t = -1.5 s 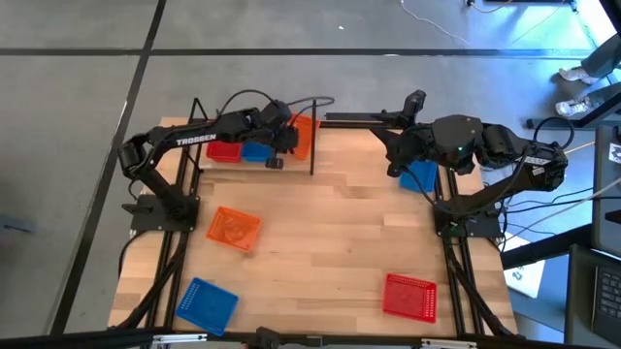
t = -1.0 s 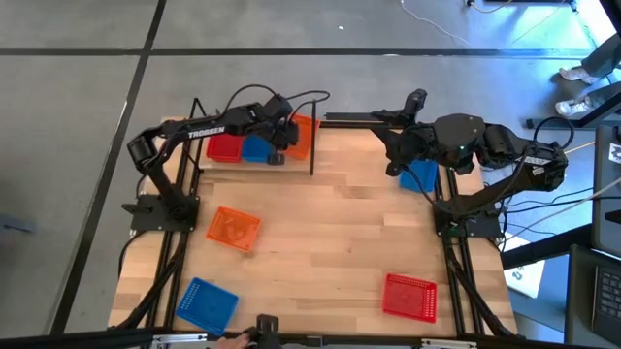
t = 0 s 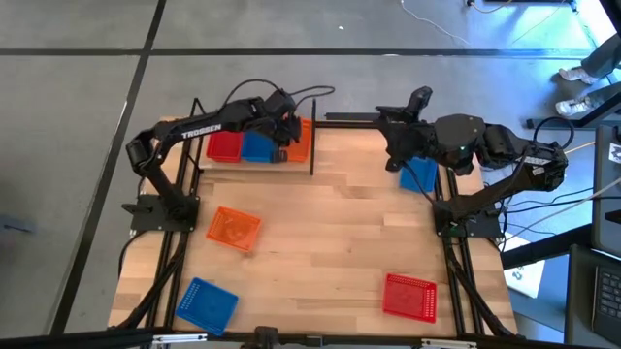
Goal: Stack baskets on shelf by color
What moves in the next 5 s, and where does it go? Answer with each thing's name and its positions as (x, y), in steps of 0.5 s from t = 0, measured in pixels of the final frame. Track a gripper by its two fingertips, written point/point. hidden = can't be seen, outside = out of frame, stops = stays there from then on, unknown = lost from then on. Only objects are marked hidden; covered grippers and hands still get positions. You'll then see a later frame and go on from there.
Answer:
robot's left gripper: (293, 138)/(293, 142) (279, 150)/(279, 154) (251, 181)/(251, 185) (238, 200)/(239, 204) (234, 212)/(234, 216) (212, 241)/(213, 245) (206, 267)/(205, 271) (207, 288)/(205, 292) (211, 283)/(209, 287) (213, 283)/(212, 287) (215, 285)/(214, 287)
robot's right gripper: (372, 120)/(375, 107) (383, 141)/(386, 128) (413, 214)/(409, 202) (416, 264)/(414, 253) (401, 274)/(401, 264) (390, 277)/(390, 266) (388, 275)/(387, 265) (384, 285)/(382, 275) stops

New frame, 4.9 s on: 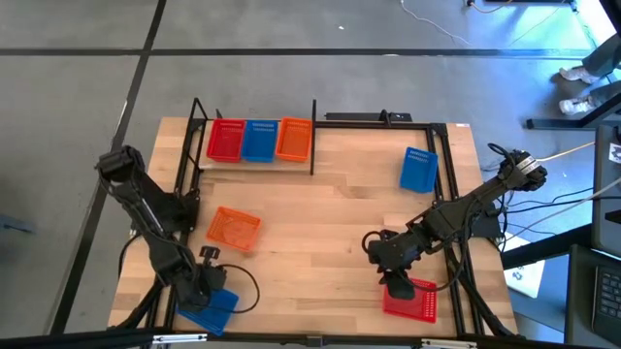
blue plastic basket: (209, 307) (220, 257) (231, 207) (243, 157) (258, 135) (259, 129) (259, 130) (261, 130) (261, 137) stops
robot's left gripper: (215, 284)/(214, 287) (218, 291)/(218, 291) (233, 206)/(233, 206) (229, 158)/(229, 158) (248, 134)/(248, 134) (246, 133)/(246, 133) (246, 134)/(246, 134) (249, 133)/(249, 133) (247, 134)/(251, 134) (249, 127)/(253, 127) (239, 173)/(240, 176)
robot's right gripper: (380, 284)/(379, 274) (380, 284)/(379, 274) (375, 278)/(374, 268) (352, 227)/(355, 216) (348, 206)/(352, 196) (349, 205)/(352, 194) (349, 205)/(353, 194) (349, 205)/(353, 194) (350, 205)/(352, 194) (351, 203)/(354, 192) (364, 210)/(365, 198)

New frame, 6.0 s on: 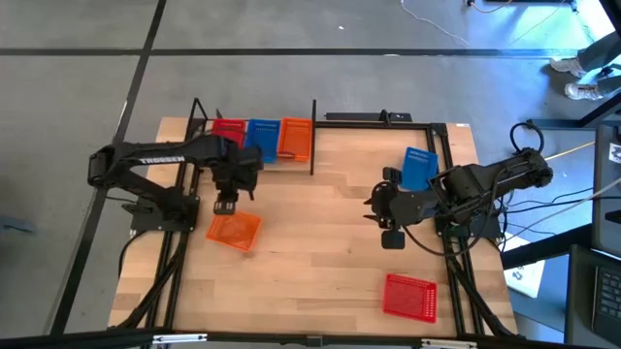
orange plastic basket: (234, 229) (233, 229) (233, 229) (232, 234) (233, 233) (235, 230) (244, 232) (268, 186) (280, 143) (286, 126) (287, 126)
robot's left gripper: (235, 196)/(234, 202) (243, 209)/(242, 214) (240, 212)/(239, 217) (243, 210)/(242, 215) (239, 214)/(238, 219) (245, 214)/(244, 219) (247, 219)/(247, 219) (264, 172)/(264, 172) (262, 120)/(262, 120) (279, 129)/(279, 129) (276, 125)/(276, 125)
robot's right gripper: (364, 217)/(365, 205) (365, 217)/(365, 205) (365, 217)/(365, 205) (365, 217)/(365, 205) (366, 217)/(366, 205) (366, 217)/(366, 205) (366, 215)/(366, 203) (364, 200)/(367, 188) (364, 180)/(368, 169) stops

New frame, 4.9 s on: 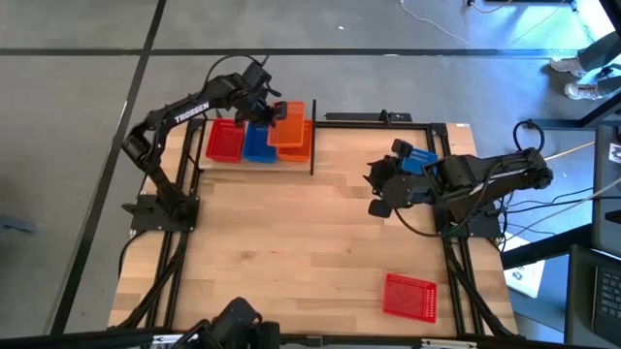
orange plastic basket: (286, 125) (289, 128) (291, 129) (292, 129) (293, 133) (294, 136) stops
robot's left gripper: (276, 125)/(276, 125) (282, 128)/(282, 128) (280, 130)/(280, 130) (278, 129)/(280, 129) (283, 127)/(286, 127) (282, 123)/(285, 123) (279, 126)/(281, 128) (280, 157)/(281, 160) (280, 160)/(281, 163) stops
robot's right gripper: (364, 176)/(368, 165) (364, 174)/(368, 163) (364, 174)/(368, 163) (364, 174)/(368, 163) (364, 174)/(368, 163) (367, 176)/(371, 165) (407, 169)/(416, 166) (399, 174)/(409, 175) (404, 188)/(412, 185) (405, 187)/(411, 181) (401, 189)/(407, 183)

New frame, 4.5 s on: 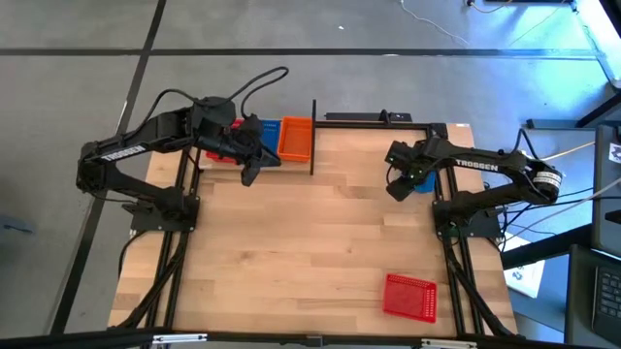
blue plastic basket: (419, 170) (419, 170) (415, 165) (391, 151) (362, 156) (359, 149) stops
robot's left gripper: (280, 160)/(281, 163) (277, 163)/(278, 166) (277, 163)/(277, 166) (274, 159)/(275, 163) (282, 152)/(281, 157) (303, 151)/(303, 153) (312, 137)/(311, 143) (333, 165)/(331, 170) (336, 159)/(335, 164) (338, 156)/(337, 161) (337, 153)/(336, 159)
robot's right gripper: (405, 187)/(411, 181) (401, 189)/(407, 183) (399, 185)/(399, 185) (382, 175)/(382, 175) (375, 182)/(375, 182) (373, 175)/(373, 175) (372, 178)/(372, 178) (372, 173)/(372, 173) stops

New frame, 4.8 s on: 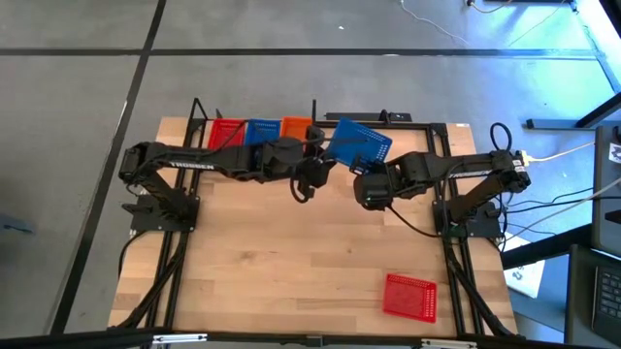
blue plastic basket: (359, 145) (359, 145) (359, 145) (358, 146) (356, 147) (355, 145) (354, 144) (354, 147) (346, 139) (313, 97) (267, 104)
robot's left gripper: (338, 155)/(337, 160) (337, 158)/(336, 163) (337, 154)/(336, 159) (338, 159)/(337, 164) (338, 160)/(338, 161) (337, 159)/(337, 159) (338, 160)/(338, 160) (338, 161)/(338, 161) (331, 157)/(331, 157) (315, 125)/(315, 125) (264, 125)/(264, 125)
robot's right gripper: (373, 170)/(373, 170) (373, 170)/(373, 170) (373, 170)/(373, 170) (373, 170)/(373, 170) (372, 170)/(372, 170) (369, 168)/(368, 167) (369, 165)/(367, 164) (369, 171)/(365, 167) (367, 168)/(360, 161) (365, 152)/(362, 140) (371, 141)/(369, 128)

